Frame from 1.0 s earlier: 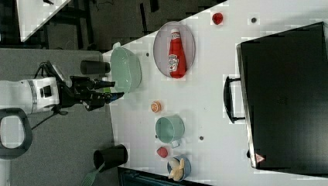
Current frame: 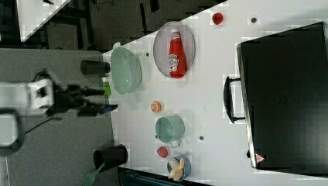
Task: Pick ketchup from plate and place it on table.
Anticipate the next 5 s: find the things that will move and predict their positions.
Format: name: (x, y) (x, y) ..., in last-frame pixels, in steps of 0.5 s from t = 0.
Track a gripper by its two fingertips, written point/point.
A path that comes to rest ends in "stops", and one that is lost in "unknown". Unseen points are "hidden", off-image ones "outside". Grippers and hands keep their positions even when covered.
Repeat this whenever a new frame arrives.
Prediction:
red ketchup bottle: (177, 56) (177, 56) (177, 56) (176, 56) (170, 54) (164, 53) (157, 53) (146, 67) (164, 88) (191, 100) (196, 98)
black robot gripper: (118, 107)/(105, 92) (148, 91)/(138, 83) (176, 75)/(169, 72) (178, 65)/(174, 63) (174, 65)/(169, 63) (170, 65)/(165, 64) (165, 67)/(159, 65) (151, 86)/(143, 83) (166, 107)/(158, 102) (193, 116)/(184, 111) (189, 113)/(178, 107)

